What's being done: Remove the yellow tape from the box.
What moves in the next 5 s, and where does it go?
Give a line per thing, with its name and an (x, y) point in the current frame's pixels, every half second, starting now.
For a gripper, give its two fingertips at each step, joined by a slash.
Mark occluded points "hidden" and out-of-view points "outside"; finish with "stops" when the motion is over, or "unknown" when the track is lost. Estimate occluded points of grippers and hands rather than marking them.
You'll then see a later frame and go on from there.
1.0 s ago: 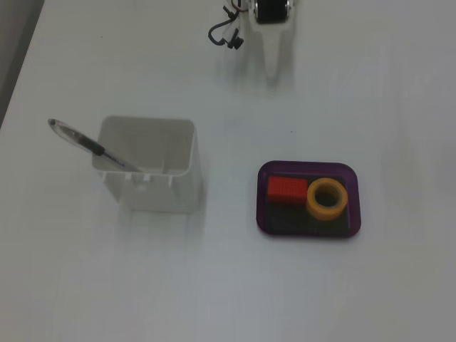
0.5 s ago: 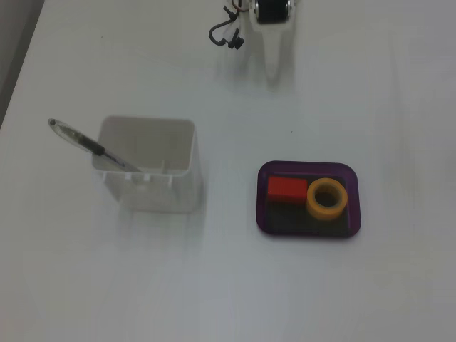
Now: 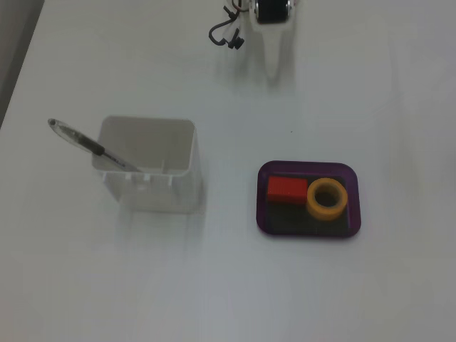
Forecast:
yellow tape roll: (327, 199) (327, 199) (327, 199) (327, 199) (327, 199) (327, 199) (326, 198) (325, 194) (323, 191) (323, 190) (327, 147)
gripper: (270, 78)/(270, 78) (270, 78)/(270, 78) (271, 76)/(271, 76) (272, 70)/(272, 71) (280, 66)/(281, 67) (332, 109)/(337, 122) (344, 159)/(349, 173) (321, 176)/(324, 191) (323, 174)/(323, 175) (324, 174)/(324, 175) (330, 130)/(330, 131)

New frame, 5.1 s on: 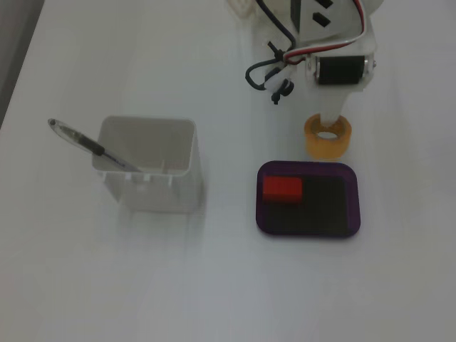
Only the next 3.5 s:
yellow tape roll: (328, 136) (302, 103) (280, 111) (271, 114) stops
gripper: (327, 123)/(327, 123) (302, 91)/(302, 91) (274, 103)/(274, 104) (271, 102)/(271, 102) (274, 75)/(275, 89) (272, 49)/(274, 58) (270, 70)/(271, 77) (269, 76)/(271, 83)

